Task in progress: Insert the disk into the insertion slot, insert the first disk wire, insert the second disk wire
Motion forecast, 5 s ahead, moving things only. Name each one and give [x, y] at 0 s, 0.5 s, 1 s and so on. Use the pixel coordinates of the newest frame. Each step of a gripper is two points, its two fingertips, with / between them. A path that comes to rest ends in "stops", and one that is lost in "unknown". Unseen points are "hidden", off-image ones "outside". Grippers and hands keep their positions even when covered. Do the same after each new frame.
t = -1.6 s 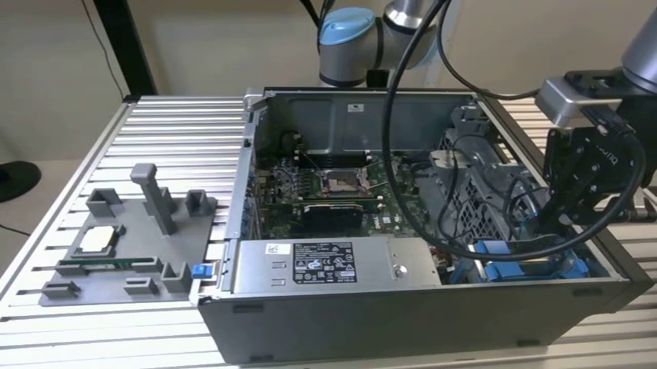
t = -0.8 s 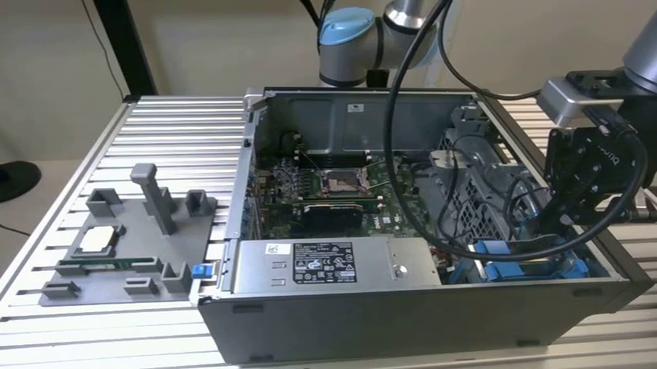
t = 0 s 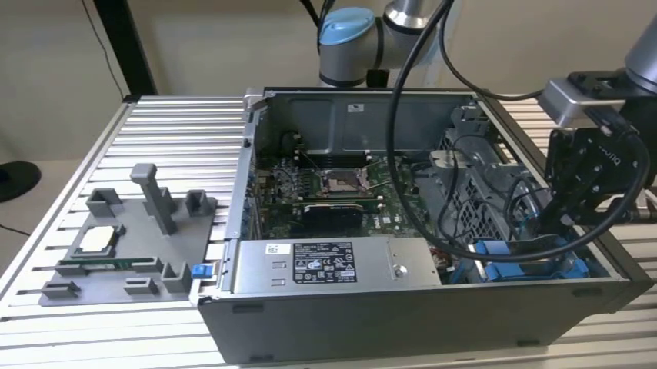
gripper: [549, 224]/[549, 224] [546, 226]/[546, 226] [546, 227]/[546, 227] [547, 230]/[547, 230] [548, 233]/[548, 233] [547, 233]/[547, 233] [546, 234]/[546, 234] stops

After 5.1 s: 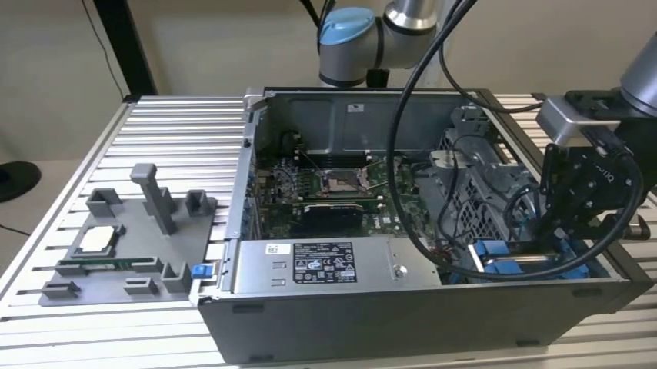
gripper: [542, 237]/[542, 237] [542, 237]/[542, 237] [543, 236]/[543, 236] [544, 235]/[544, 235] [544, 234]/[544, 234] [544, 235]/[544, 235] [544, 235]/[544, 235] [542, 237]/[542, 237] [541, 239]/[541, 239] [536, 232]/[546, 248] [531, 202]/[569, 261]

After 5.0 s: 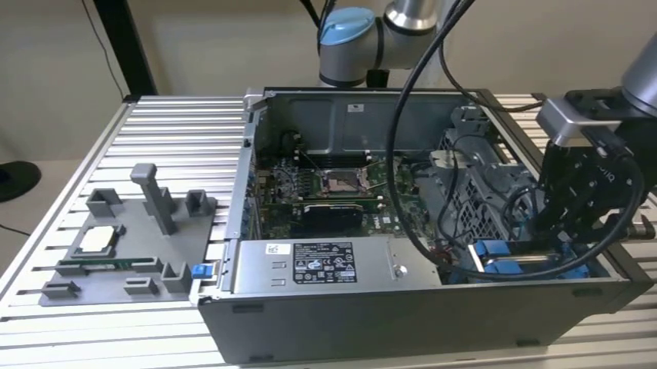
gripper: [531, 202]/[569, 261] [540, 189]/[581, 249] [546, 180]/[590, 240] [556, 178]/[601, 238] [566, 179]/[612, 237] [563, 181]/[609, 240] [558, 183]/[603, 242] [556, 186]/[599, 244] stops

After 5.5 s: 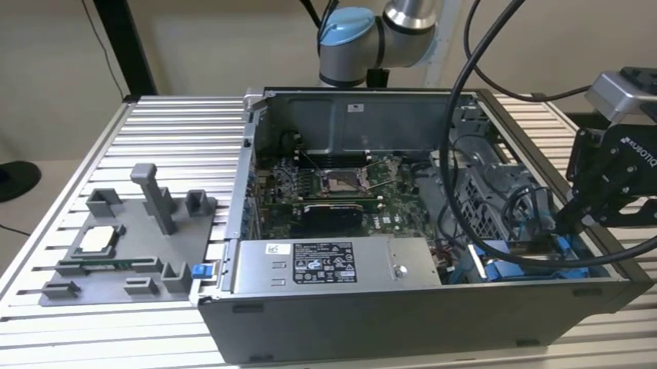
black disk data cable: [530, 206] [530, 206] [530, 206] [529, 206] [528, 203] [527, 201] [525, 198] [524, 196] [520, 195] [516, 194] [512, 193]
gripper: [554, 189]/[596, 249] [553, 189]/[596, 249] [553, 189]/[595, 249] [563, 224]/[563, 224] [563, 219]/[563, 219] [563, 213]/[563, 213] [560, 210]/[560, 210] [555, 208]/[555, 208] [551, 207]/[551, 207] [546, 207]/[546, 207] [538, 207]/[538, 207]

